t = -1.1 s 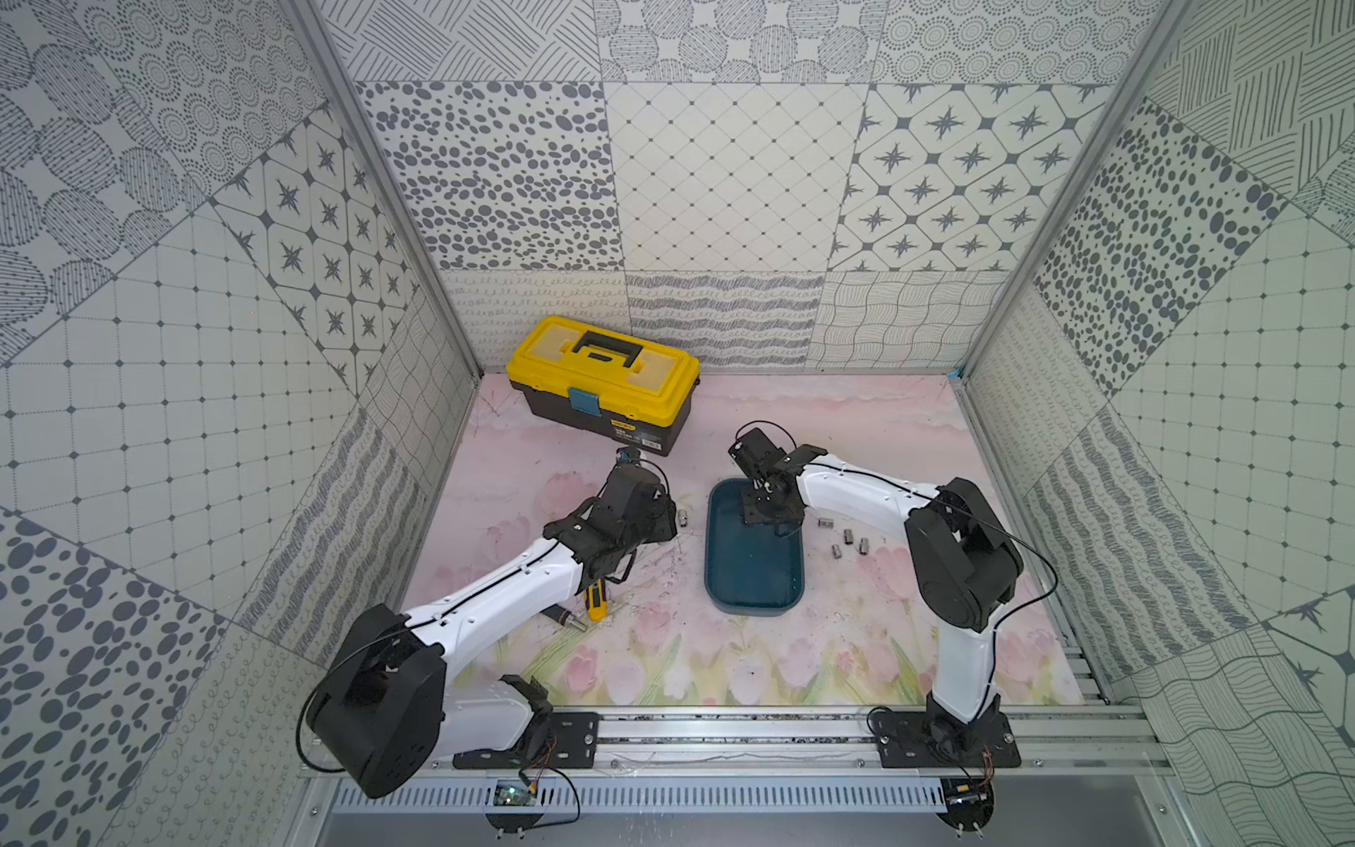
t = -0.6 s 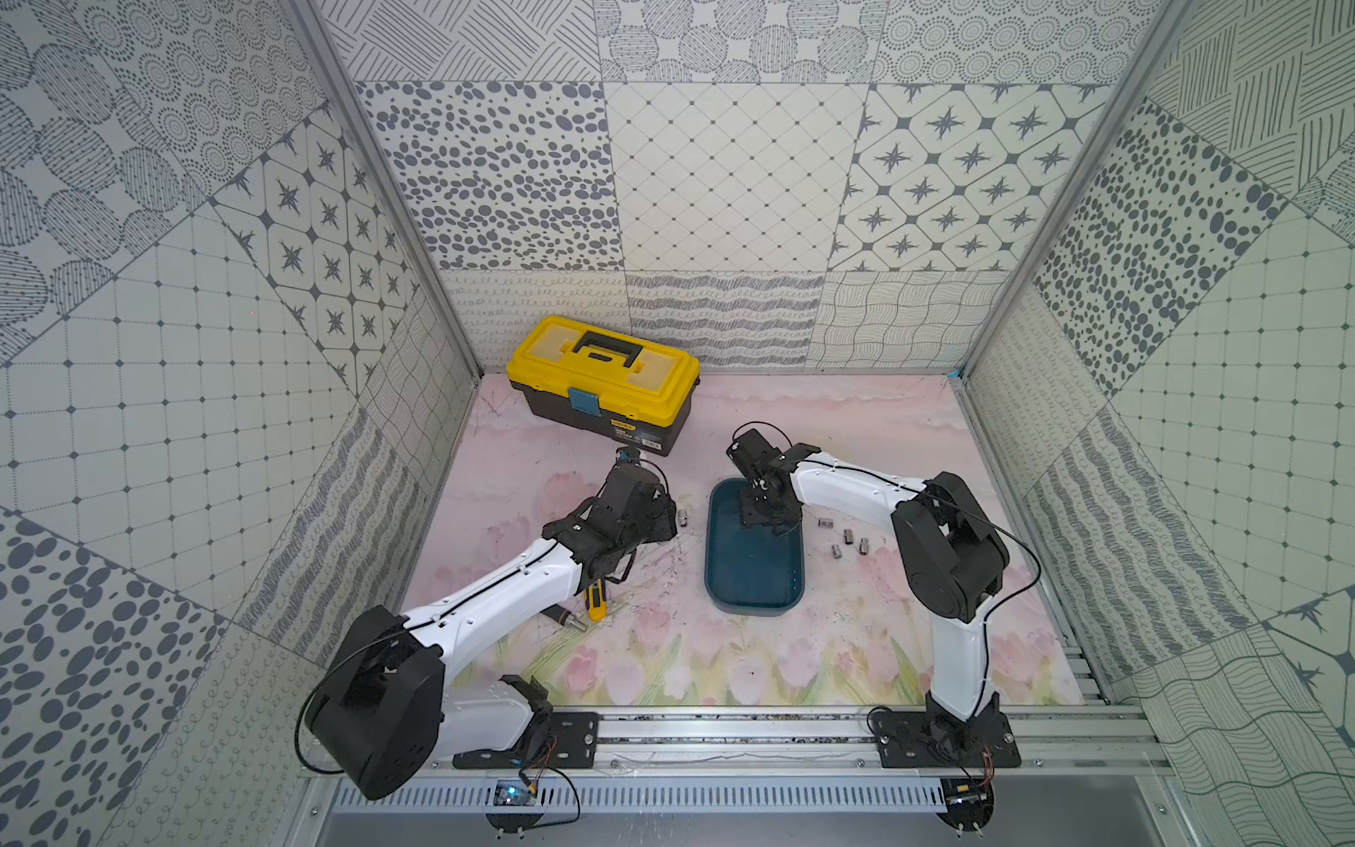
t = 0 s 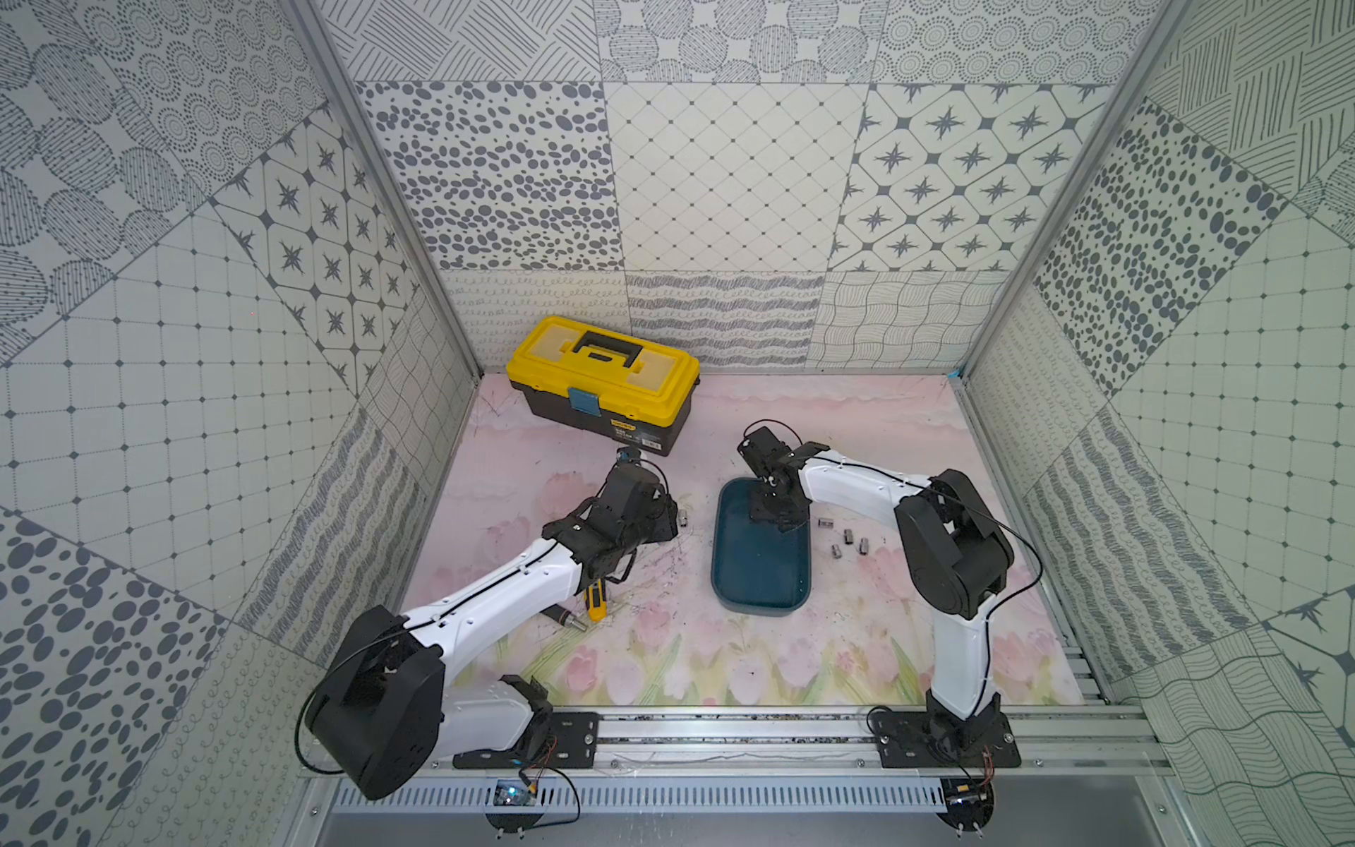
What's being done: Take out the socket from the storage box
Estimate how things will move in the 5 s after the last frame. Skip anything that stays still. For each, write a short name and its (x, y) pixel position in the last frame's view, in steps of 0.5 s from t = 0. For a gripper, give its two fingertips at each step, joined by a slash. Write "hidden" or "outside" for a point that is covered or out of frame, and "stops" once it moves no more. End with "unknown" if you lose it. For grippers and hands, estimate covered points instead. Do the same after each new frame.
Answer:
right gripper: (769, 523)/(788, 527) (771, 523)/(785, 527) (773, 523)/(783, 527) (774, 517)/(782, 519) (791, 503)/(797, 497) (838, 512)/(845, 505) (849, 525)/(855, 518) (858, 525)/(864, 517) (860, 525)/(866, 517) (860, 527)/(866, 513) (862, 519)/(870, 498)

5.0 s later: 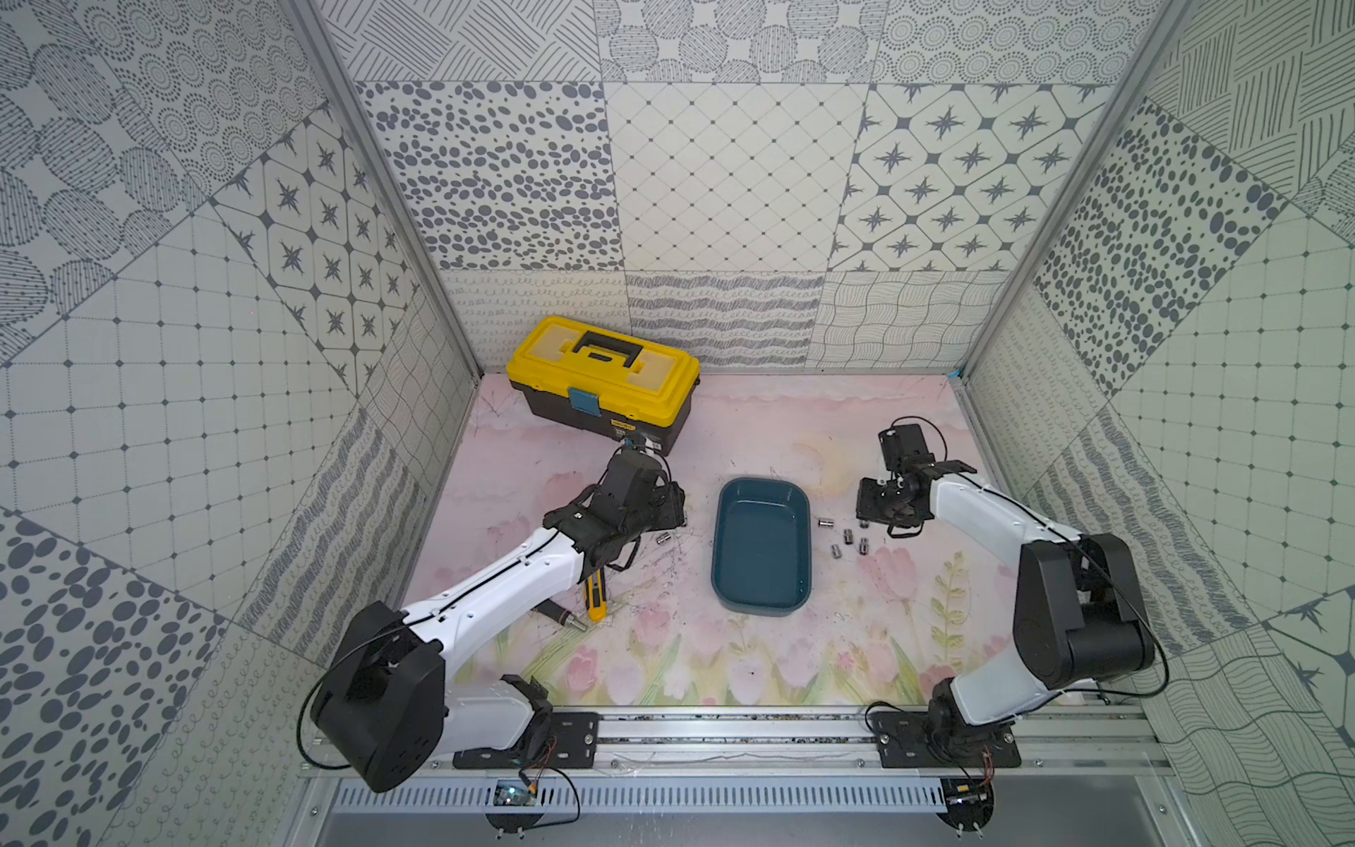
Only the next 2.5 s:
left gripper: (652, 508)/(680, 523) (610, 502)/(648, 515) (531, 538)/(603, 538) (531, 523)/(603, 512) (528, 509)/(600, 496) (533, 501)/(603, 489)
right gripper: (862, 519)/(870, 498) (874, 510)/(889, 481) (879, 542)/(898, 512) (872, 525)/(879, 489) (862, 521)/(864, 482) (862, 515)/(866, 476)

